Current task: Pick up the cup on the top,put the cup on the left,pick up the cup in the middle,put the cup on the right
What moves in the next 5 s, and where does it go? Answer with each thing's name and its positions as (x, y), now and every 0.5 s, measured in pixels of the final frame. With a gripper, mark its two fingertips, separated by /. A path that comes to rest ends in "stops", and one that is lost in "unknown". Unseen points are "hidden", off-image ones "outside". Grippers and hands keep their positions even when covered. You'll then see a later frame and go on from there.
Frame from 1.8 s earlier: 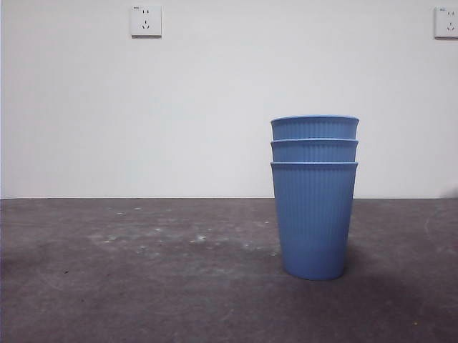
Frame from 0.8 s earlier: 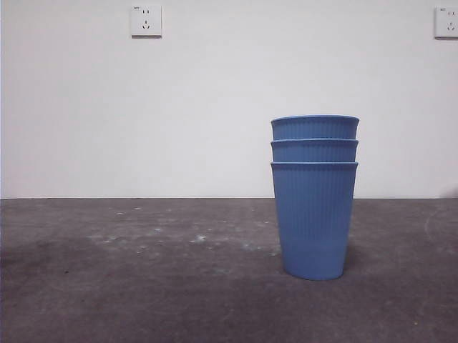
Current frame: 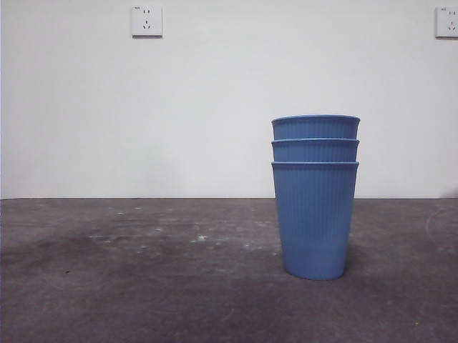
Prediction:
blue ribbed cup: (315, 174) (315, 174) (315, 174) (315, 174) (315, 174) (311, 172) (312, 145) (300, 81) (232, 34) (164, 121) (154, 194)
left gripper: outside (212, 55)/(270, 8) (252, 132)/(315, 106) (261, 139)/(305, 120) (268, 144)/(294, 131) (276, 139)/(281, 137) (277, 115)/(282, 113) outside outside (137, 88)/(142, 87) (131, 159)/(136, 158)

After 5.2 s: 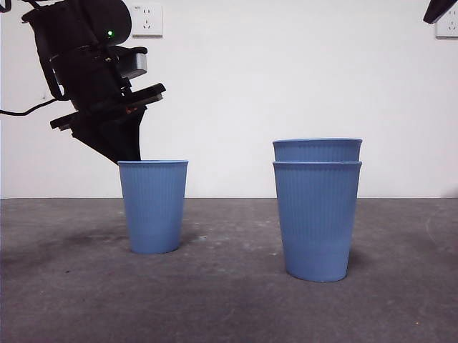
blue ribbed cup: (317, 196) (317, 196) (317, 196) (317, 196) (320, 189) (321, 149) (354, 74) (364, 155) (357, 203) (366, 204) (366, 204)
left gripper: (131, 172)/(136, 171) (122, 167)/(157, 159) outside outside outside outside outside outside outside outside outside
right gripper: (426, 22)/(457, 39) (379, 47)/(431, 68) (313, 130)/(362, 153) (326, 143)/(357, 156) (344, 146)/(350, 149) (348, 106)/(353, 109) (381, 32)/(386, 34) (382, 119)/(387, 121) (370, 165)/(381, 168) (383, 110)/(421, 121) (442, 6)/(457, 17)

